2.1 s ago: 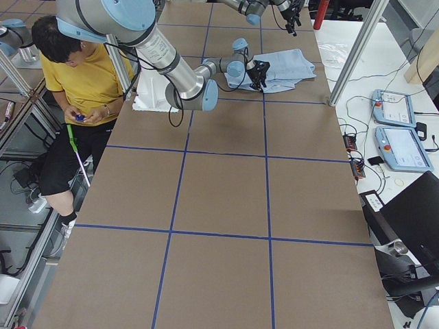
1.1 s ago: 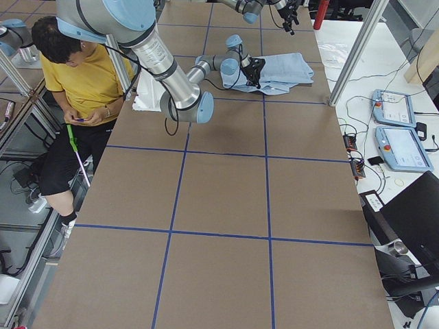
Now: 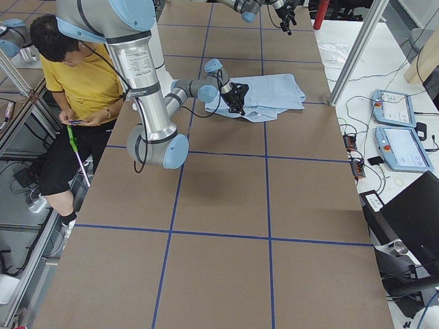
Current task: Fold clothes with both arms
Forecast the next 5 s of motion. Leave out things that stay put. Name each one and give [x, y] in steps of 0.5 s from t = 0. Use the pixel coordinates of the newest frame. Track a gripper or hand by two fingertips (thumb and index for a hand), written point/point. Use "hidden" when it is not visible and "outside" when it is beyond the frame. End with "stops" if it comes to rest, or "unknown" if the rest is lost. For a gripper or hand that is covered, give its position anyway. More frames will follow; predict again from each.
robot's right gripper: [244, 114]/[243, 115] [245, 97]/[242, 106] [245, 85]/[243, 94] [237, 89]/[238, 95] [225, 92]/[226, 96] [221, 95]/[222, 98] [219, 97]/[220, 99] [218, 98]/[219, 100] stops

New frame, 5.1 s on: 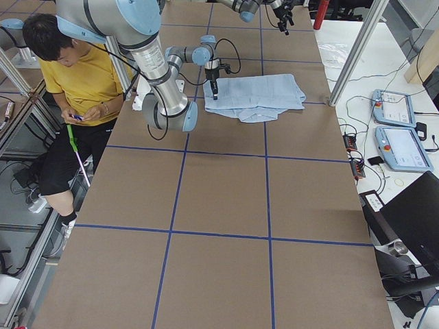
robot's left gripper: [292, 27]/[288, 36] [292, 27]/[287, 36] [292, 27]/[287, 36] [292, 27]/[287, 36] [292, 27]/[287, 36] [291, 27]/[287, 36] [291, 27]/[286, 36] [291, 27]/[286, 36] [291, 27]/[286, 36] [291, 27]/[286, 36] [281, 32]/[276, 37]
robot's right gripper: [215, 99]/[216, 100] [215, 101]/[215, 101] [218, 111]/[218, 111] [219, 118]/[219, 119] [224, 111]/[223, 118] [237, 103]/[237, 112] [235, 108]/[236, 116] [233, 111]/[235, 118] [239, 117]/[243, 124] [248, 133]/[253, 139] [253, 116]/[256, 127]

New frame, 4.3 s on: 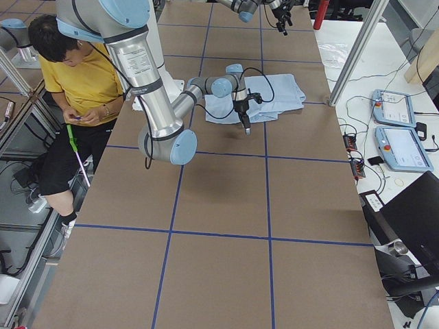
small blue item: [78, 118] [80, 115] [81, 113] [81, 110] [80, 108] [80, 105] [81, 107] [81, 108] [80, 109] [79, 108] [78, 106]
hand on the left: [77, 116]/[77, 121] [78, 113]/[78, 118] [79, 110]/[80, 115] [80, 107]/[80, 112] [80, 105]/[79, 110] [81, 102]/[78, 108] [83, 103]/[79, 108] [83, 104]/[79, 110] [82, 106]/[78, 111] [80, 105]/[78, 110] [78, 104]/[78, 110]
hand on the right: [82, 118]/[80, 122] [82, 114]/[82, 119] [83, 110]/[84, 116] [83, 108]/[83, 114] [83, 107]/[82, 112] stops
robot's left gripper: [291, 27]/[286, 36] [289, 28]/[285, 36] [261, 39]/[257, 43] [232, 61]/[230, 63] [217, 75]/[216, 80] [213, 78]/[212, 84] [212, 80]/[211, 85] [211, 81]/[210, 85] [212, 83]/[212, 83] stops
robot's right gripper: [244, 127]/[248, 134] [252, 126]/[256, 135] [254, 109]/[255, 122] [250, 112]/[249, 128] [249, 114]/[248, 129] [249, 114]/[248, 129] [248, 114]/[247, 129] [248, 114]/[247, 129] [247, 113]/[246, 129] [242, 108]/[239, 123] [223, 97]/[215, 107]

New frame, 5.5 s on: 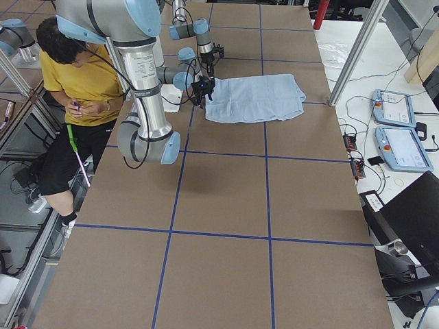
light blue shirt: [254, 99] [254, 99] [254, 99] [254, 99] [254, 99] [248, 97] [240, 95] [234, 93] [238, 93] [242, 94] [246, 95]
robot's left gripper: [213, 82]/[213, 82] [213, 82]/[213, 82] [213, 82]/[213, 82] [213, 82]/[213, 82] [213, 82]/[213, 82] [213, 79]/[213, 80] [206, 65]/[206, 65] [200, 51]/[200, 51] [225, 57]/[225, 57] [250, 63]/[250, 63] [257, 69]/[257, 69]
robot's right gripper: [211, 101]/[202, 108] [213, 100]/[204, 108] [214, 102]/[205, 109] [214, 102]/[206, 109] [212, 104]/[211, 105] [215, 102]/[214, 102] [209, 87]/[209, 87] [204, 75]/[204, 76] [223, 75]/[223, 75] [245, 78]/[245, 79] [261, 82]/[261, 82]

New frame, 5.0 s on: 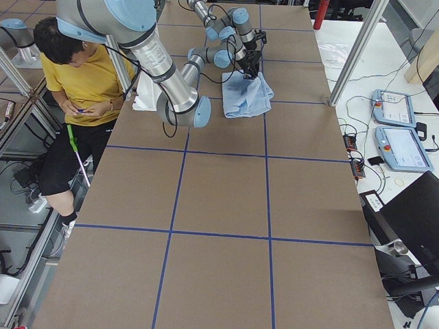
robot's left gripper: [257, 68]/[257, 69] [258, 69]/[258, 69] [260, 68]/[260, 68] [264, 59]/[263, 65] [257, 66]/[255, 74] [265, 68]/[264, 76] [270, 72]/[269, 79] [269, 74]/[268, 79] [267, 74]/[267, 74] [273, 68]/[273, 68] [275, 65]/[275, 66]
robot's right gripper: [260, 82]/[260, 82] [266, 84]/[266, 84] [268, 83]/[268, 84] [277, 73]/[273, 83] [277, 77]/[274, 90] [276, 79]/[273, 91] [275, 81]/[272, 93] stops

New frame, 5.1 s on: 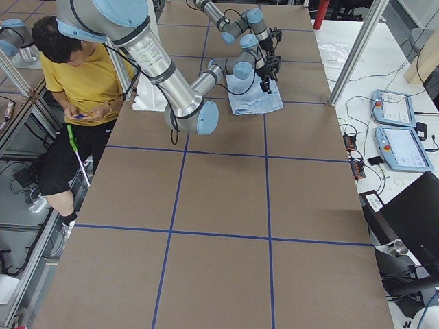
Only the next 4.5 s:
robot's left gripper: [275, 64]/[275, 67] [272, 50]/[268, 57] [269, 18]/[262, 25] outside/[254, 3] outside outside outside stops
robot's right gripper: [273, 81]/[270, 93] [280, 86]/[277, 98] [287, 117]/[291, 130] [270, 175]/[278, 194] [229, 214]/[232, 238] [223, 207]/[225, 232] stops

